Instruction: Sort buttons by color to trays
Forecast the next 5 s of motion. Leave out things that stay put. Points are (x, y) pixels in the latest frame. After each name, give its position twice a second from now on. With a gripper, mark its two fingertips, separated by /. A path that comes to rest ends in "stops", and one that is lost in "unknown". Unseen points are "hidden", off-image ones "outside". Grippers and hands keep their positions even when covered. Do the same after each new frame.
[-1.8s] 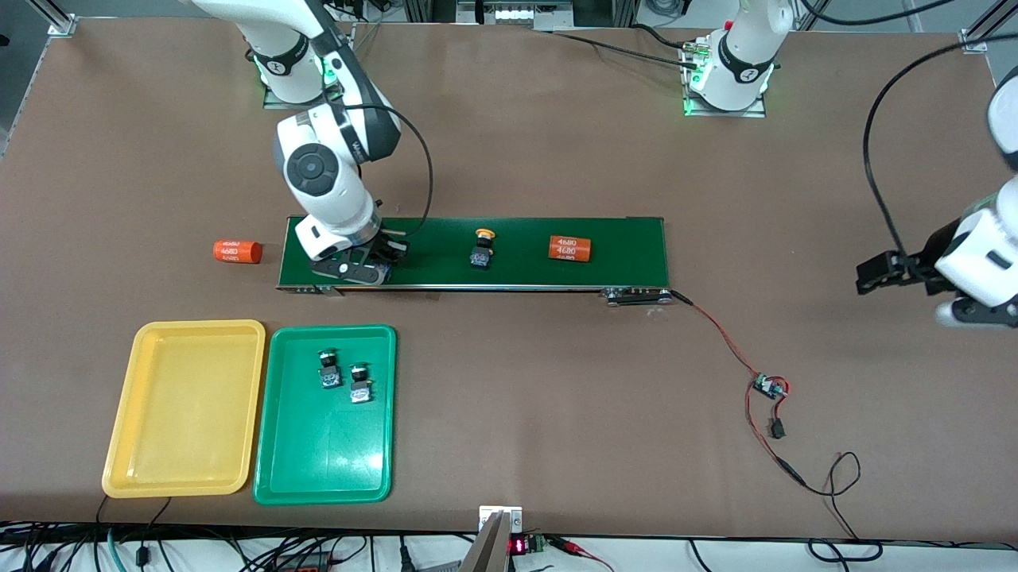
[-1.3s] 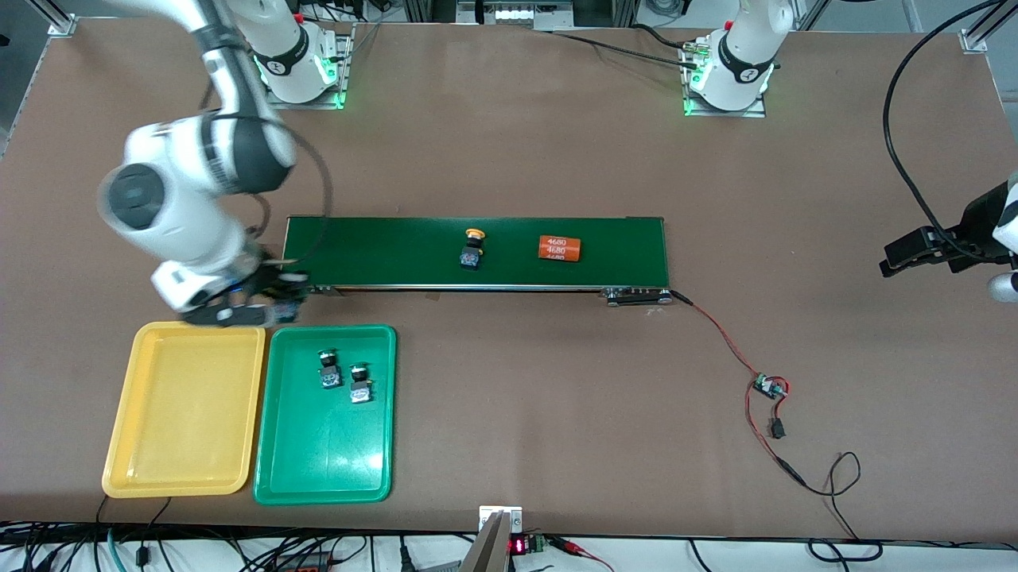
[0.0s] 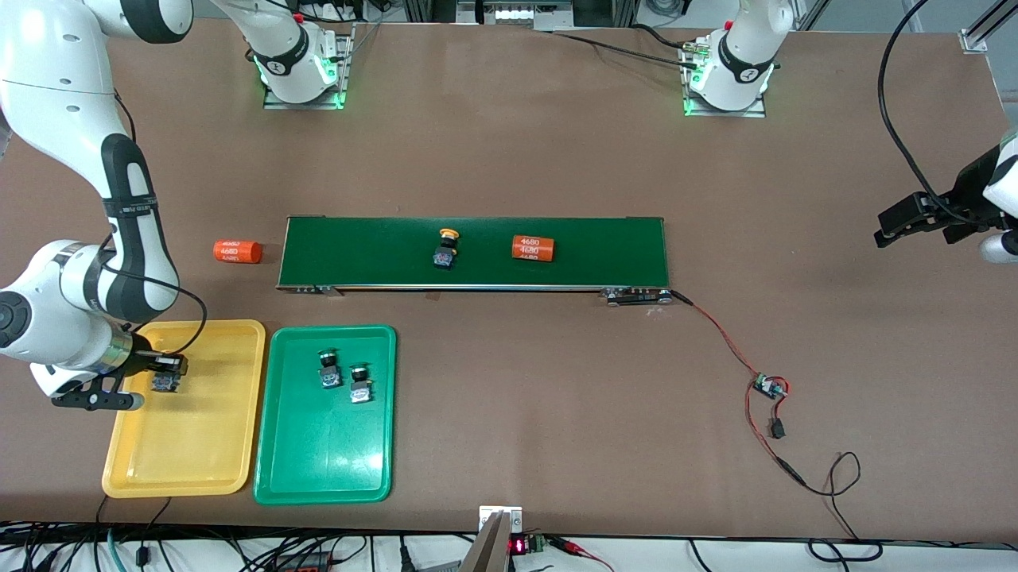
yellow push button: (445, 248) (435, 248) (426, 248) (415, 248) (406, 248) (395, 248) (387, 246) (381, 245) (359, 254) (294, 301) (222, 356)
orange cylinder: (533, 248) (522, 248) (512, 248) (501, 248) (492, 248) (482, 248) (472, 248) (463, 248) (454, 248) (444, 248) (434, 248)
robot's left gripper: (879, 241)/(942, 238) (883, 236)/(949, 236) (885, 235)/(949, 233) (881, 231)/(945, 228) (880, 230)/(944, 228) (880, 230)/(944, 227) (880, 229)/(944, 226) (880, 228)/(943, 226) (888, 229)/(951, 225) (883, 232)/(946, 228) (914, 238)/(975, 229)
robot's right gripper: (162, 369)/(181, 370) (155, 366)/(197, 369) (185, 345)/(227, 350) (231, 281)/(276, 289) (313, 250)/(357, 257) (346, 240)/(389, 246) (349, 247)/(392, 251) (357, 253)/(386, 256) (350, 265)/(369, 266) (273, 313)/(295, 312) (213, 361)/(233, 361)

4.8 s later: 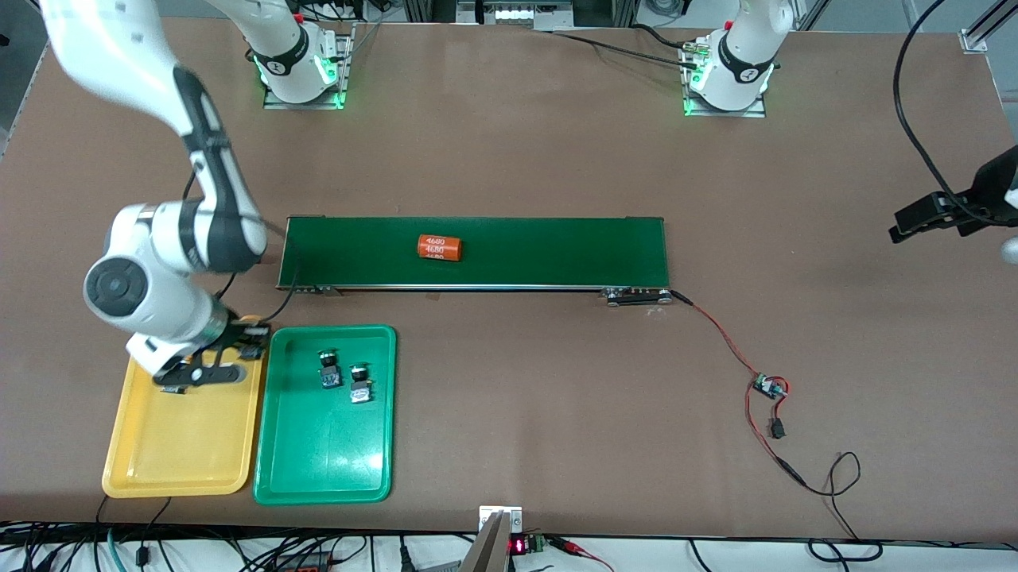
yellow push button: (250, 338) (211, 362) stops
orange cylinder: (439, 248) (429, 248) (420, 248) (411, 248) (401, 248) (391, 247) (381, 246) (371, 246) (361, 246) (352, 246) (342, 246)
robot's left gripper: (895, 237)/(957, 231) (927, 238)/(987, 227) (935, 237)/(995, 226) (949, 236)/(1008, 223) (917, 223)/(978, 214) (880, 217)/(943, 213) (879, 217)/(942, 213) (875, 215)/(938, 213) (871, 217)/(935, 215) (864, 216)/(928, 216) (862, 216)/(926, 216)
robot's right gripper: (238, 347)/(259, 346) (197, 364)/(217, 364) (199, 371)/(218, 370) (192, 374)/(234, 374) (170, 334)/(220, 332) (119, 241)/(176, 238) (90, 184)/(146, 185) (100, 188)/(157, 188) (100, 193)/(157, 193) (106, 195)/(163, 194) (126, 197)/(184, 193)

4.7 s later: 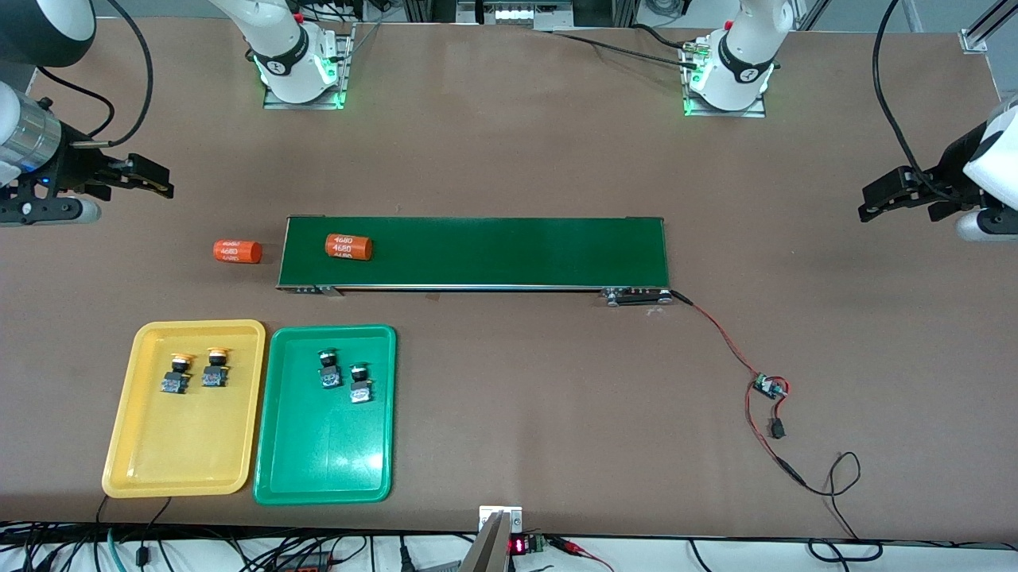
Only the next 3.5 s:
orange cylinder: (348, 246) (338, 246) (328, 246) (318, 246) (309, 246) (300, 244) (292, 242) (283, 240)
robot's right gripper: (112, 196)/(169, 193) (127, 197)/(185, 193) (119, 198)/(178, 195) (84, 170)/(148, 170) (86, 172)/(150, 171) stops

